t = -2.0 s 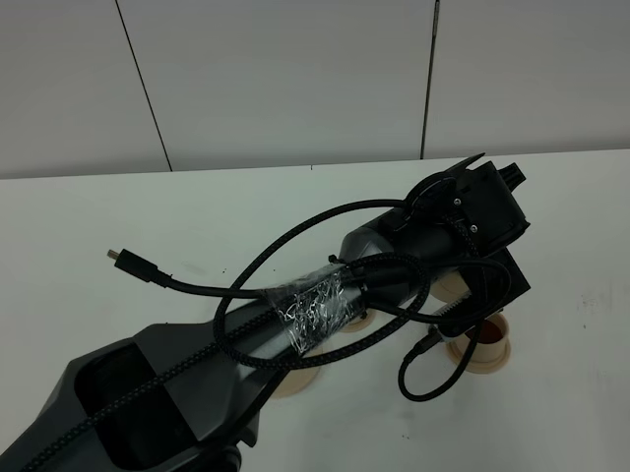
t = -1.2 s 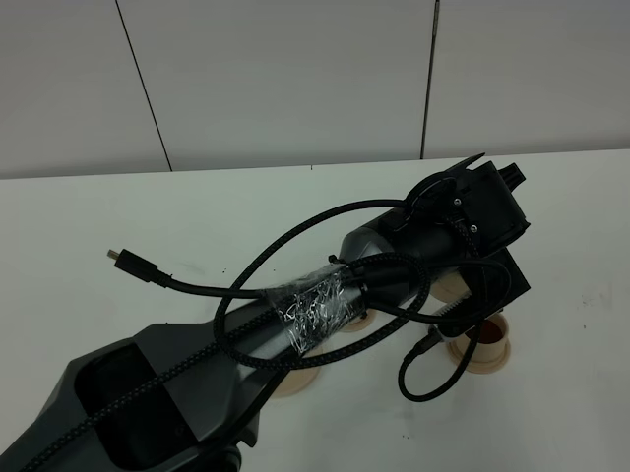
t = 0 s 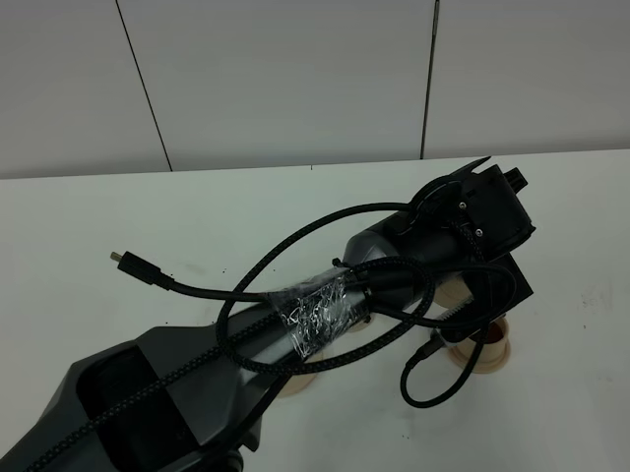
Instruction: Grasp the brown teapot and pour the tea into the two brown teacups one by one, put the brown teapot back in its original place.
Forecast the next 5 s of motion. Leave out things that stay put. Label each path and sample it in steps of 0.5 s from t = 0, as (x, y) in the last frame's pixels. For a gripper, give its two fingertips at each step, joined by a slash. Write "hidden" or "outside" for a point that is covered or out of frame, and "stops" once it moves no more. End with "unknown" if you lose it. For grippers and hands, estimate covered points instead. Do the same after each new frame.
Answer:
brown teapot: (459, 276) (455, 280) (452, 282) (448, 284) (444, 282) (440, 277) (437, 274) (445, 277) (460, 280) (470, 278) (466, 273)
black robot gripper: (428, 259)/(426, 249) (423, 264)/(421, 254) (417, 270)/(415, 261) (412, 274)/(410, 265) (407, 276)/(405, 266) (401, 276)/(399, 266) (396, 276)/(394, 266) (403, 283)/(400, 273) (419, 289)/(416, 280) (430, 292)/(425, 282) (427, 288)/(422, 279)

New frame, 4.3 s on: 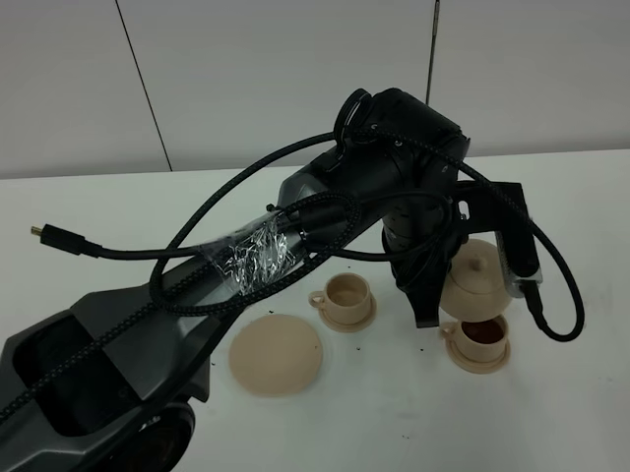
brown teapot: (471, 280) (467, 274) (466, 271) (466, 269) (437, 262) (393, 253) (348, 244) (299, 233) (285, 238) (282, 250) (275, 254)
black robot gripper: (431, 293)/(427, 283) (427, 289)/(422, 279) (427, 287)/(422, 278) (427, 286)/(421, 276) (399, 279)/(393, 270) (354, 270)/(348, 260) (309, 261)/(303, 251) (259, 250)/(253, 240) (244, 251)/(240, 241) (241, 260)/(238, 250) (234, 261)/(231, 251)

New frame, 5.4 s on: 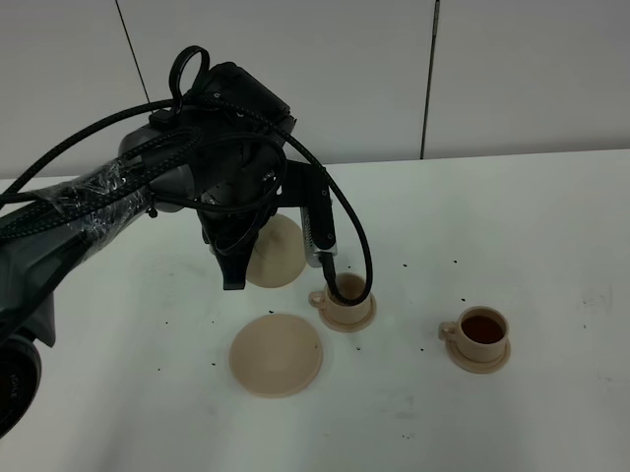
brown teapot: (270, 250) (287, 238) (294, 248) (294, 249) (294, 249) (296, 250) (297, 249) (298, 245) (300, 241) (302, 236) (304, 233)
black robot gripper: (229, 256)/(227, 246) (247, 242)/(245, 233) (254, 249)/(253, 239) (253, 249)/(252, 239) (255, 246)/(254, 236) (257, 243)/(257, 233) (260, 239)/(260, 229) (263, 233)/(263, 224) (265, 228)/(265, 218) (269, 222)/(269, 212) (272, 218)/(272, 208)

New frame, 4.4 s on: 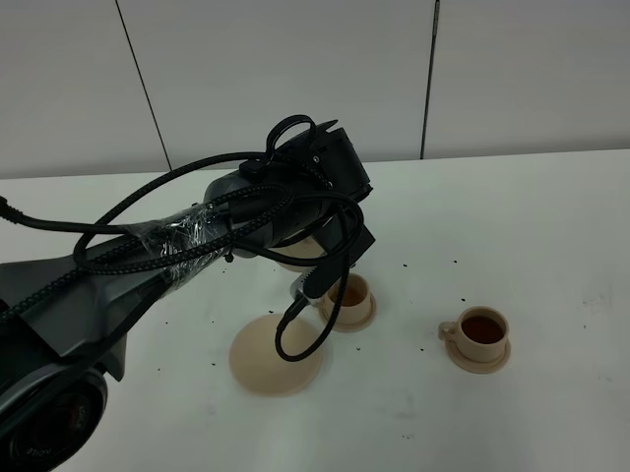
brown teapot: (301, 237) (303, 234) (305, 232) (312, 235) (313, 236) (312, 235) (313, 232) (318, 229) (323, 231) (320, 233) (319, 234)
black robot gripper: (268, 223)/(268, 213) (271, 219)/(271, 209) (274, 216)/(274, 206) (280, 219)/(280, 209) (282, 219)/(282, 209) (280, 219)/(281, 209) (282, 214)/(283, 205) (289, 209)/(290, 200) stops

